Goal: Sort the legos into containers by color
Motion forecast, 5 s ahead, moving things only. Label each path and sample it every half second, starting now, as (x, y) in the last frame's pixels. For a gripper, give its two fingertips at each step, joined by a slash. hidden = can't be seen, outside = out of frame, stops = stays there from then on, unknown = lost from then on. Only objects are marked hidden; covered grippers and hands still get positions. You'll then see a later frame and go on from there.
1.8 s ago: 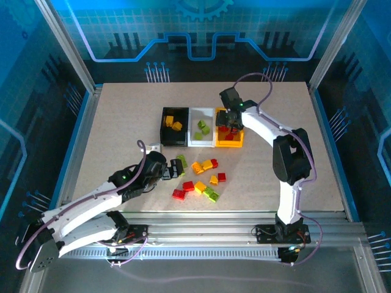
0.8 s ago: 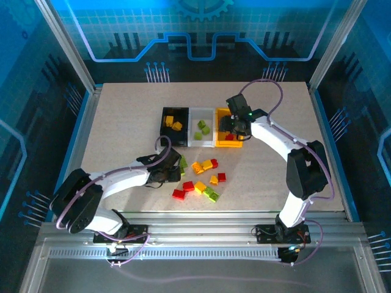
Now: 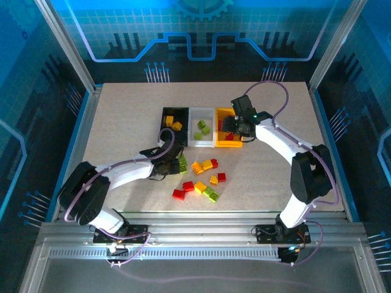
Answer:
green lego brick: (214, 197) (214, 197) (214, 197) (214, 197) hidden hidden hidden hidden (208, 133) stops
robot's left gripper: (168, 167)/(175, 167) (203, 125)/(209, 125) (206, 122)/(214, 122) (197, 126)/(217, 126) (165, 144)/(187, 142) (156, 150)/(178, 146) (156, 151)/(177, 147) (155, 160)/(176, 156) (159, 164)/(179, 160) (179, 162)/(198, 165) (189, 165)/(207, 172)
robot's right gripper: (226, 127)/(239, 129) (232, 139)/(244, 142) (233, 147)/(246, 150) (215, 172)/(227, 168) (211, 199)/(222, 190) (211, 200)/(218, 194) (211, 186)/(217, 182) (203, 128)/(209, 128) (197, 124)/(210, 123) (207, 127)/(220, 127) (220, 132)/(234, 133)

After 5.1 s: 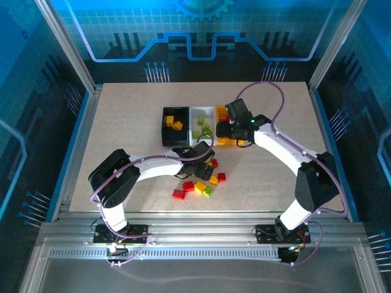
yellow lego brick: (207, 165) (207, 164) (207, 164) (207, 164) (207, 164) (207, 164) (207, 164) (207, 164) (208, 165) hidden (175, 129)
small red lego brick: (214, 163) (214, 163) (214, 163) (214, 163) (214, 163) (214, 163) (215, 164) (217, 167) stops
robot's left gripper: (189, 164)/(206, 172) (194, 165)/(204, 170) (182, 152)/(194, 154) (166, 121)/(177, 120) (168, 123)/(183, 122) (168, 122)/(189, 119) (155, 151)/(177, 148) (155, 153)/(176, 150) (155, 154)/(176, 151) (150, 160)/(171, 156) (148, 166)/(169, 162)
robot's right gripper: (221, 131)/(235, 132) (223, 129)/(236, 131) (223, 130)/(237, 132) (225, 132)/(239, 134) (226, 139)/(241, 141) (210, 152)/(224, 150) (197, 161)/(211, 156) (202, 167)/(214, 162) (201, 164)/(209, 160) (185, 135)/(193, 133) (169, 123)/(177, 121)

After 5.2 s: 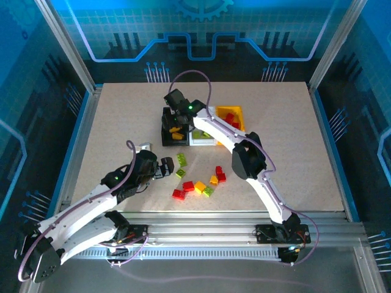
long green lego brick: (181, 160) (181, 160) hidden hidden hidden hidden hidden hidden hidden (199, 128) (199, 128)
robot's left gripper: (148, 166)/(169, 162) (154, 167)/(173, 164) (170, 161)/(186, 160) (175, 159)/(188, 160) (183, 160)/(189, 161) (197, 143)/(202, 143) (199, 121)/(204, 121) (196, 122)/(211, 123) (186, 126)/(207, 125) (162, 160)/(183, 158) (156, 165)/(177, 162)
robot's right gripper: (167, 124)/(179, 120) (176, 123)/(190, 120) (202, 137)/(217, 135) (211, 135)/(226, 134) (215, 133)/(230, 133) (223, 134)/(237, 134) (227, 135)/(241, 137) (227, 138)/(242, 140) (221, 158)/(236, 158) (211, 168)/(224, 166) (216, 169)/(222, 168)

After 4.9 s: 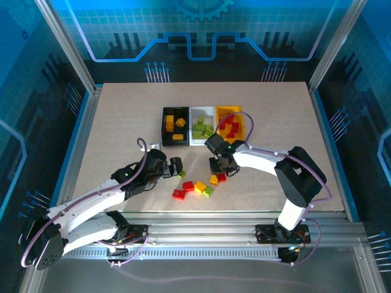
red lego brick: (178, 195) (178, 195) hidden hidden hidden hidden hidden hidden hidden hidden (233, 122)
robot's left gripper: (157, 165)/(177, 162) (155, 164)/(176, 160) (154, 165)/(175, 162) (153, 169)/(174, 166) (164, 188)/(185, 194) (171, 192)/(185, 198) (176, 185)/(185, 189) (207, 133)/(216, 135) (226, 116)/(235, 117) (225, 119)/(242, 120) (197, 123)/(217, 121)
robot's right gripper: (215, 169)/(222, 168) (220, 152)/(225, 151) (225, 118)/(231, 118) (221, 118)/(234, 119) (223, 132)/(237, 134) (225, 129)/(239, 131) (228, 130)/(242, 133) (236, 140)/(250, 143) (238, 143)/(253, 147) (238, 147)/(253, 150) (220, 158)/(234, 157)

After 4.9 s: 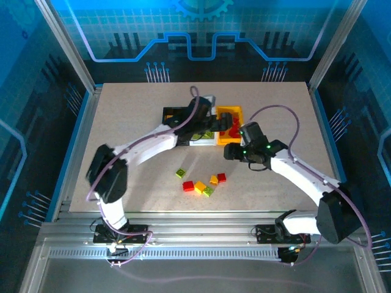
green lego brick: (180, 173) (180, 173) (185, 175) (187, 175) (189, 176) (189, 177) hidden hidden hidden hidden (199, 123)
robot's left gripper: (209, 120)/(229, 119) (153, 147)/(174, 142) (136, 162)/(157, 155) (135, 162)/(156, 156) (136, 163)/(157, 156) (134, 164)/(155, 157) (134, 164)/(155, 157) (137, 164)/(157, 158) (145, 166)/(165, 160) (159, 172)/(179, 170) (177, 184)/(194, 188)
robot's right gripper: (228, 153)/(242, 154) (186, 169)/(200, 163) (176, 174)/(187, 167) (182, 173)/(187, 170) (183, 167)/(197, 161) (182, 176)/(196, 171) (187, 177)/(194, 174) (195, 145)/(203, 143) (196, 122)/(206, 121) (198, 122)/(212, 121) (207, 133)/(222, 132)

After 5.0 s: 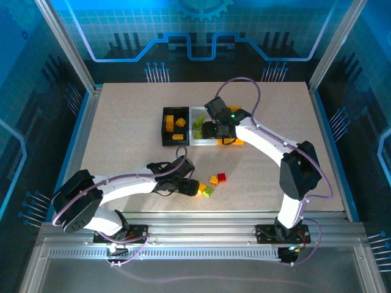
robot's left gripper: (177, 184)/(194, 188) (172, 180)/(188, 183) (176, 181)/(186, 183) (211, 140)/(221, 142) (225, 121)/(236, 122) (219, 123)/(238, 124) (181, 142)/(201, 140) (148, 157)/(168, 151) (148, 159)/(167, 153) (147, 160)/(167, 154) (145, 166)/(165, 159)
robot's right gripper: (207, 133)/(222, 132) (207, 130)/(222, 129) (213, 128)/(227, 129) (238, 142)/(252, 145) (242, 148)/(257, 151) (239, 149)/(254, 152) (211, 171)/(225, 168) (194, 184)/(205, 177) (194, 190)/(203, 183) (193, 180)/(199, 176) (174, 127)/(180, 125)

